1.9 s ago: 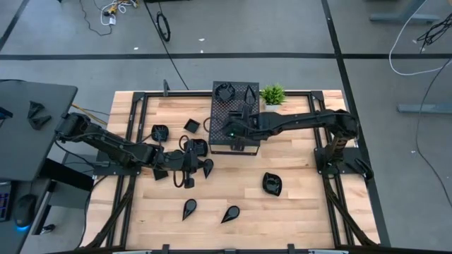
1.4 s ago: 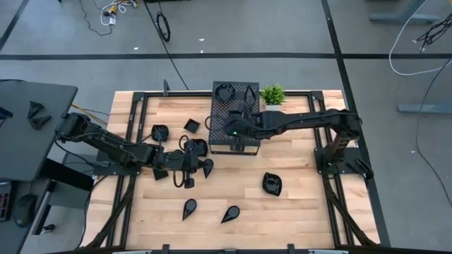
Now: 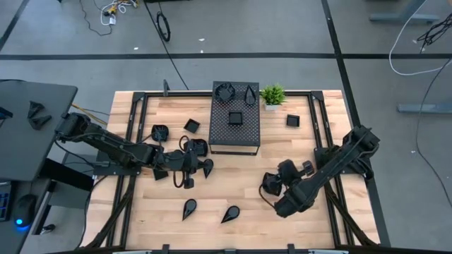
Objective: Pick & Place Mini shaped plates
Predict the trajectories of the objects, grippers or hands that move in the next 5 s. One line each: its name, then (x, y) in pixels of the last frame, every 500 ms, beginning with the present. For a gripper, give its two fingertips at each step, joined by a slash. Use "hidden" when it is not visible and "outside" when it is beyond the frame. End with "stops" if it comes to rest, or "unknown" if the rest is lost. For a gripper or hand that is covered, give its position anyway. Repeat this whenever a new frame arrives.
black teardrop mini plate: (231, 214) (231, 214) (231, 214) (231, 214) (230, 213) (226, 211) (234, 169) (242, 127) (249, 94) stops
robot's right gripper: (283, 166)/(283, 166) (234, 202)/(236, 199) (228, 219)/(225, 214) (228, 214)/(225, 210) (229, 213)/(228, 211) (226, 207)/(225, 207) (244, 114)/(244, 114) (252, 96)/(253, 96) (252, 95)/(252, 95) (253, 94)/(254, 93) (254, 92)/(257, 91)

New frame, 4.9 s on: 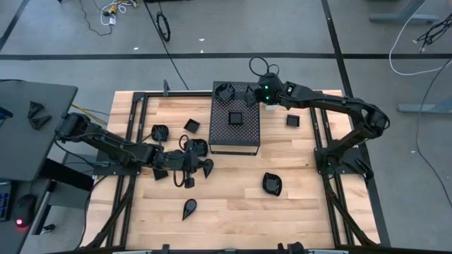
robot's left gripper: (208, 164)/(208, 165) (208, 164)/(208, 165) (208, 164)/(208, 165) (208, 164)/(208, 165) (208, 164)/(208, 165) (208, 164)/(208, 165) (208, 164)/(208, 165) (208, 164)/(208, 165) (208, 164)/(208, 165) (208, 165)/(208, 165) (192, 176)/(192, 177)
robot's right gripper: (254, 92)/(256, 92) (252, 97)/(254, 96) (252, 102)/(252, 102) (251, 102)/(251, 102) (253, 102)/(253, 102) (252, 103)/(252, 103) (254, 107)/(254, 107) (253, 105)/(254, 105) (247, 104)/(247, 104) (233, 140)/(233, 140) (229, 170)/(229, 170)

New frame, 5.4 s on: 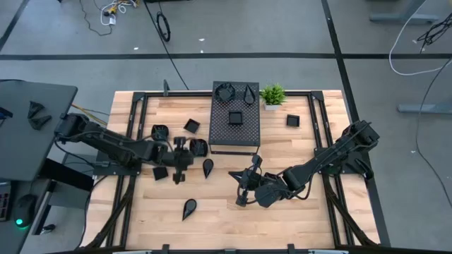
black leaf-shaped mini plate: (198, 147) (198, 148) (199, 149) (196, 157) (201, 182) (201, 182) (205, 186) (209, 190) (213, 177) (216, 108) (224, 93)
robot's left gripper: (193, 155)/(193, 161) (197, 154)/(196, 161) (198, 159)/(198, 159) (193, 166)/(193, 166) (194, 188)/(193, 189) (195, 188)/(195, 189) (196, 187)/(196, 187) (201, 186)/(199, 190) (192, 164)/(190, 172) (195, 165)/(194, 171) (195, 163)/(194, 169)
robot's right gripper: (229, 173)/(229, 173) (228, 172)/(228, 171) (228, 172)/(228, 171) (228, 171)/(228, 170) (212, 190)/(212, 187) (207, 193)/(205, 185) (206, 191)/(206, 188) (209, 194)/(209, 194) (216, 196)/(216, 196) (216, 111)/(216, 111) (222, 104)/(222, 103)

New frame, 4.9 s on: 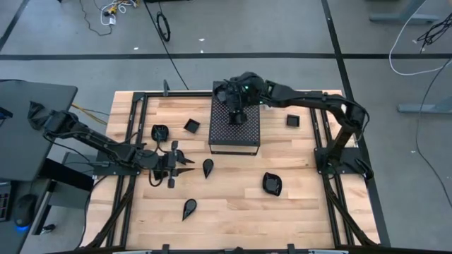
black teardrop mini plate: (189, 208) (189, 208) (189, 208) (189, 208) (189, 208) (189, 208) (189, 208) (189, 208) (190, 209) (201, 207) (207, 204)
robot's left gripper: (195, 163)/(194, 169) (195, 162)/(195, 168) (195, 162)/(195, 168) (195, 162)/(195, 168) (195, 162)/(194, 168) (185, 187)/(184, 191) (176, 206)/(176, 207) (181, 211)/(185, 215) (186, 208)/(187, 210) (199, 204)/(199, 205) (209, 195)/(209, 196)
robot's right gripper: (223, 103)/(223, 103) (224, 101)/(224, 99) (224, 93)/(225, 89) (213, 128)/(213, 126) (214, 179)/(214, 178) (208, 195)/(208, 188) (203, 193)/(203, 184) (207, 205)/(207, 196) (207, 205)/(207, 196) (214, 203)/(215, 196) (212, 199)/(213, 191)

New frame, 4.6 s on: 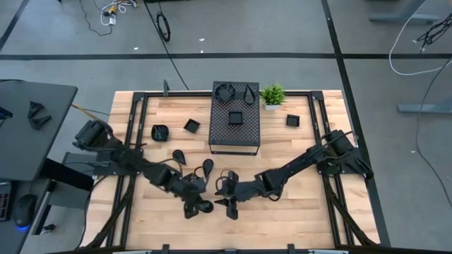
black teardrop mini plate: (204, 206) (207, 203) (211, 201) (214, 199) (222, 196) (236, 176) (242, 111) (246, 97) (248, 94) stops
robot's left gripper: (203, 202)/(203, 202) (209, 195)/(209, 196) (210, 195)/(210, 196) (211, 194)/(212, 195) (211, 181)/(211, 188) (201, 176)/(203, 182) stops
robot's right gripper: (214, 204)/(215, 196) (212, 197)/(213, 191) (213, 197)/(214, 193) (214, 193)/(214, 193) (229, 196)/(229, 196) (239, 171)/(239, 170) (253, 101)/(253, 101) (253, 96)/(253, 96) (255, 95)/(256, 95) (254, 93)/(256, 93) (243, 98)/(245, 98)

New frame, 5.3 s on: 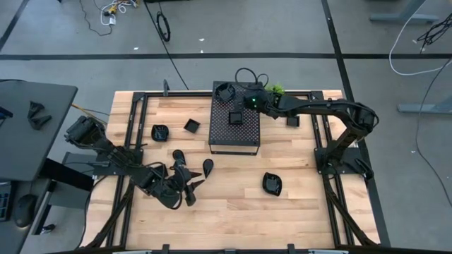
black leaf-shaped mini plate: (272, 184) (272, 184) (272, 184) (272, 184) (272, 184) (262, 178) (246, 169) (229, 159) (225, 102) (227, 87) (227, 90)
robot's right gripper: (243, 97)/(244, 97) (243, 93)/(243, 93) (242, 129)/(242, 129) (254, 191)/(254, 191) (278, 186)/(280, 182) (272, 178)/(275, 171) (273, 181)/(273, 181) (241, 173)/(241, 173) (233, 91)/(233, 91) (235, 88)/(235, 88) (235, 88)/(236, 88)

